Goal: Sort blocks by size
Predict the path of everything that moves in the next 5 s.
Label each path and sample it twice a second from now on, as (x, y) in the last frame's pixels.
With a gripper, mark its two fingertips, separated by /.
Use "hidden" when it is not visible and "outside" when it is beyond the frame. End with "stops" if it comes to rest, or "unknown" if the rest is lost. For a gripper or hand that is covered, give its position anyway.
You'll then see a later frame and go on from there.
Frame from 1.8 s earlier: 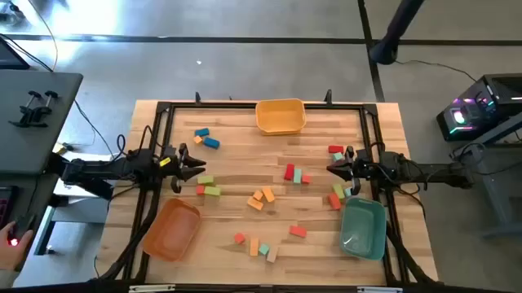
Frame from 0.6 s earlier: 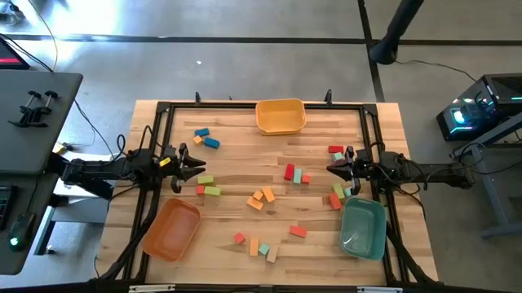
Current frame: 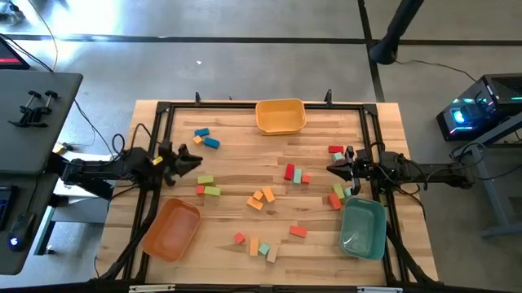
blue rectangular block: (211, 142) (211, 142) hidden hidden (211, 142) hidden hidden hidden hidden hidden (189, 222)
orange-brown plastic bin: (171, 230) (171, 230) (171, 230) (171, 230) (171, 230) (171, 230) (171, 230) (171, 230) (171, 230) (171, 230) (184, 224)
robot's left gripper: (202, 158)/(201, 161) (199, 132)/(200, 134) (227, 138)/(228, 142) (223, 129)/(227, 137) (213, 133)/(211, 146) (212, 142)/(210, 149) (224, 151)/(223, 154) (203, 181)/(203, 185) (177, 228)/(177, 232) (171, 223)/(174, 235) (225, 205)/(222, 217)

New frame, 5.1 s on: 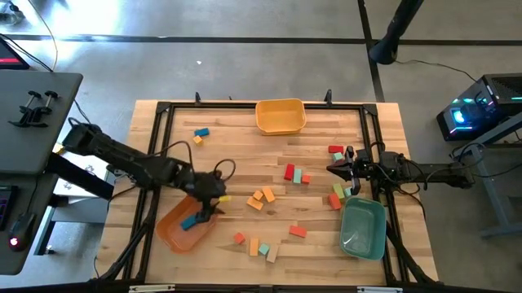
orange-brown plastic bin: (187, 223) (186, 223) (173, 231) (166, 234) stops
robot's left gripper: (229, 199)/(226, 211) (226, 201)/(224, 213) (217, 192)/(217, 205) (207, 186)/(208, 199) (216, 180)/(217, 193) (215, 179)/(217, 191) (213, 183)/(215, 193) (226, 185)/(227, 193) (240, 148)/(243, 156) (240, 135)/(242, 143) (244, 127)/(247, 135)
robot's right gripper: (326, 168)/(326, 168) (326, 168)/(326, 168) (326, 168)/(326, 168) (326, 168)/(326, 168) (326, 168)/(326, 168) (326, 168)/(326, 168) (326, 168)/(326, 168) (326, 168)/(326, 168) (326, 168)/(326, 168) (328, 156)/(328, 156) (333, 144)/(333, 144)

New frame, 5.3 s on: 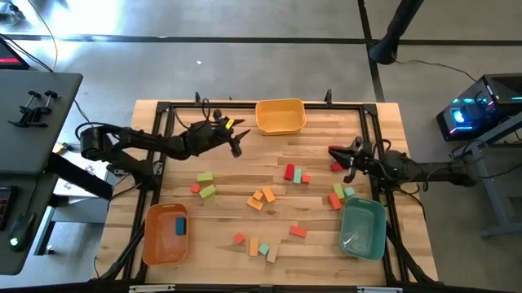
small teal cube: hidden hidden hidden hidden (338, 157) hidden hidden hidden (284, 115) stops
robot's left gripper: (246, 120)/(250, 128) (249, 130)/(253, 138) (251, 143)/(254, 151) (250, 146)/(253, 155) (250, 149)/(253, 157) (250, 148)/(253, 157) (251, 148)/(253, 157) (249, 150)/(251, 159) (250, 149)/(252, 158) (251, 152)/(253, 160) (253, 160)/(254, 169)
robot's right gripper: (329, 151)/(329, 148) (320, 154)/(324, 148) (331, 159)/(340, 154) (332, 159)/(344, 153) (333, 162)/(341, 157) (307, 147)/(312, 144) (275, 118)/(279, 114) (280, 124)/(287, 114) (313, 175)/(318, 165) (321, 199)/(330, 190) (326, 201)/(335, 193)

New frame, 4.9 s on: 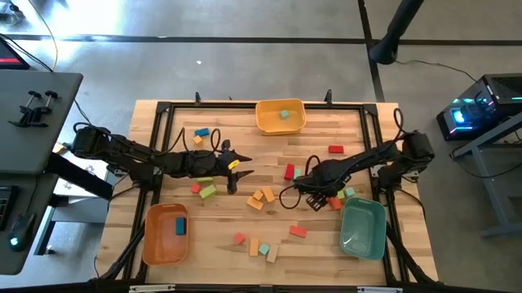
red-orange rectangular block: (334, 201) (335, 205) (334, 207) (330, 207) (327, 208) hidden hidden hidden hidden hidden (284, 187)
robot's left gripper: (252, 160)/(254, 169) (253, 167)/(254, 177) (253, 172)/(253, 182) (252, 175)/(252, 184) (252, 175)/(252, 184) (252, 175)/(252, 184) (252, 175)/(252, 184) (252, 175)/(252, 185) (252, 175)/(253, 184) (252, 175)/(252, 185) (257, 179)/(256, 190)
robot's right gripper: (325, 201)/(335, 192) (317, 208)/(326, 200) (328, 206)/(337, 197) (327, 207)/(336, 199) (300, 216)/(305, 206) (321, 218)/(321, 206) (327, 213)/(326, 201) (327, 211)/(326, 199) (327, 212)/(325, 202) (290, 209)/(290, 203) (275, 191)/(276, 182)

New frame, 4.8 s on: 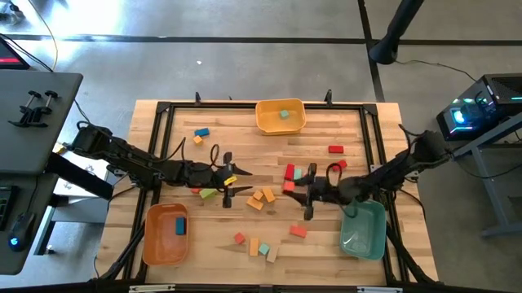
red-orange rectangular block: (289, 186) (277, 187) (266, 187) (257, 188) (256, 188) (239, 187) hidden hidden (169, 220) hidden hidden
robot's left gripper: (253, 177)/(253, 186) (260, 187)/(259, 197) (264, 186)/(262, 196) (264, 185)/(263, 194) (263, 189)/(263, 195) (245, 186)/(245, 191) (185, 223)/(186, 228) (162, 242)/(165, 247) (157, 227)/(163, 233) (193, 213)/(197, 222) (207, 170)/(214, 182)
robot's right gripper: (283, 190)/(284, 183) (261, 198)/(261, 189) (255, 189)/(256, 180) (252, 192)/(253, 183) (251, 192)/(253, 181) (258, 180)/(262, 164) (250, 179)/(252, 163) (249, 181)/(250, 164) (249, 181)/(250, 165) (261, 189)/(262, 173) (293, 225)/(295, 211)

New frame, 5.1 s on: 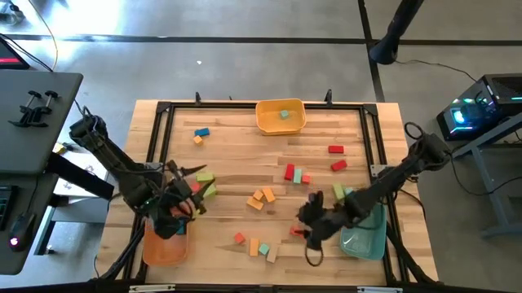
red-orange rectangular block: (298, 231) (298, 231) (299, 230) (302, 220) (308, 219) hidden (352, 225) (352, 226) (352, 226) stops
robot's right gripper: (295, 231)/(297, 217) (296, 238)/(296, 224) (298, 231)/(299, 220) (293, 217)/(295, 211) (333, 219)/(336, 213) (350, 229)/(356, 223) (347, 220)/(353, 214) (323, 187)/(330, 180) (309, 180)/(318, 170) (322, 213)/(329, 203) (336, 241)/(343, 230)

